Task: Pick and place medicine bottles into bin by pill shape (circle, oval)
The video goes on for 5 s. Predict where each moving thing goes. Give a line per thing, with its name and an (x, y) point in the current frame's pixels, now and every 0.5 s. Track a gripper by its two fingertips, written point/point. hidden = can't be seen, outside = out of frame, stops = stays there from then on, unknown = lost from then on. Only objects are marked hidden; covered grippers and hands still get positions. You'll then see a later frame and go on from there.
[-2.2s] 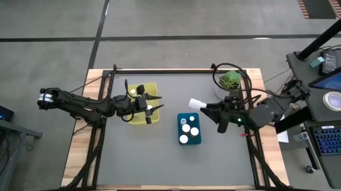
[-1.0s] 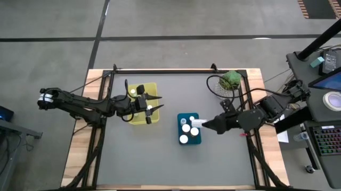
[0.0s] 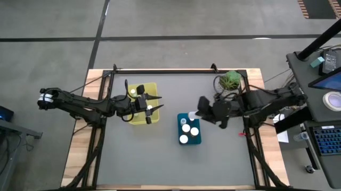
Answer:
white medicine bottle: (194, 115) (189, 116) (184, 116) (182, 115) (182, 115) (180, 114) (177, 114) (173, 118) (169, 122) (162, 126) (150, 132)
robot's left gripper: (162, 98)/(164, 104) (162, 98)/(164, 104) (165, 110)/(165, 117) (174, 112)/(174, 118) (180, 113)/(180, 119) (181, 111)/(180, 121) (181, 112)/(180, 120) (181, 113)/(181, 118) (180, 119)/(178, 124) (167, 127)/(163, 132) (159, 135)/(154, 139)
robot's right gripper: (196, 114)/(200, 117) (189, 123)/(193, 124) (186, 116)/(190, 116) (184, 114)/(188, 114) (183, 115)/(187, 115) (179, 113)/(183, 114) (179, 114)/(183, 113) (179, 114)/(183, 113) (183, 113)/(188, 108) (185, 126)/(186, 115) (183, 136)/(182, 125)

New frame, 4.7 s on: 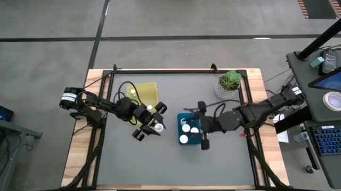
white medicine bottle: (158, 127) (144, 135) (152, 135) (160, 136) (166, 136) (166, 136) (166, 136) (171, 131) (177, 126) (182, 121) (182, 121)
robot's left gripper: (165, 129)/(161, 135) (154, 138)/(148, 143) (152, 142)/(147, 147) (171, 140)/(167, 145) (172, 137)/(169, 142) (173, 136)/(170, 142) (173, 135)/(170, 141) (175, 132)/(170, 141) (173, 126)/(169, 135) (180, 117)/(178, 127) (183, 116)/(183, 126)
robot's right gripper: (183, 132)/(183, 121) (183, 137)/(182, 126) (183, 138)/(182, 127) (181, 142)/(179, 131) (172, 141)/(172, 130) (167, 141)/(167, 131) (167, 139)/(167, 133) (167, 139)/(167, 133) (178, 133)/(178, 128) (183, 125)/(184, 119) (183, 124)/(183, 119)

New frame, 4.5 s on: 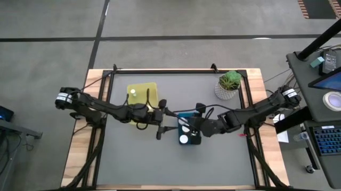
white medicine bottle: (182, 121) (182, 121) (182, 121) (182, 121) (169, 109) (157, 97) (151, 94) (147, 92) stops
robot's left gripper: (180, 117)/(178, 127) (183, 116)/(183, 126) (184, 119)/(184, 124) (184, 119)/(184, 124) (178, 112)/(179, 117) (160, 93)/(163, 97) (143, 88)/(147, 90) (145, 89)/(149, 91) stops
robot's right gripper: (183, 125)/(184, 119) (183, 124)/(183, 119) (182, 124)/(183, 119) (182, 126)/(184, 118) (187, 123)/(189, 113) stops

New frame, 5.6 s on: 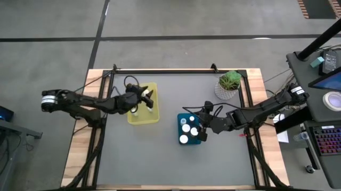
robot's left gripper: (148, 87)/(153, 90) (149, 103)/(151, 110) (142, 112)/(142, 115) (137, 113)/(137, 113) stops
robot's right gripper: (189, 123)/(191, 114) (189, 124)/(190, 115) (193, 125)/(193, 115) (205, 119)/(205, 109) (216, 114)/(217, 104) (217, 114)/(218, 105) (217, 111)/(217, 103) stops

